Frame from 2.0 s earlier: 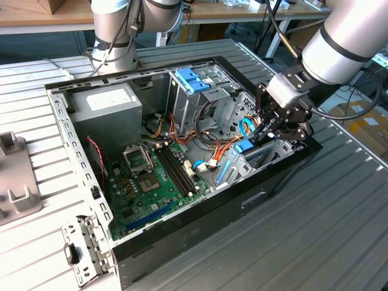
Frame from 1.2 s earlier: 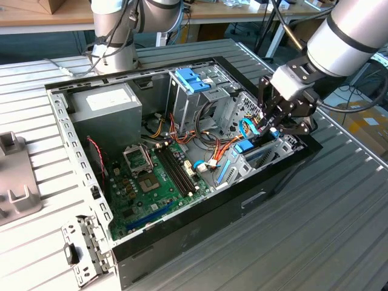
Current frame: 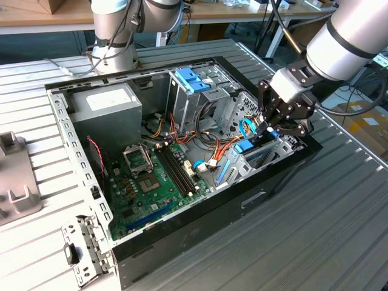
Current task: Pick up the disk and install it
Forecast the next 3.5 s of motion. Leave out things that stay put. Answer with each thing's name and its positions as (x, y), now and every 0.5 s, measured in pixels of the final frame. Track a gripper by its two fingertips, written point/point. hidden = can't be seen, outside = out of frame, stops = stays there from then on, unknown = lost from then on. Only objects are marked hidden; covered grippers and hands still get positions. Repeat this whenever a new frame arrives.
gripper: (262, 130)/(262, 130) (261, 132)/(261, 132) (261, 131)/(262, 132) (263, 130)/(263, 130) (265, 128)/(265, 128) (268, 126)/(268, 127) (272, 125)/(272, 125) (275, 123)/(275, 124)

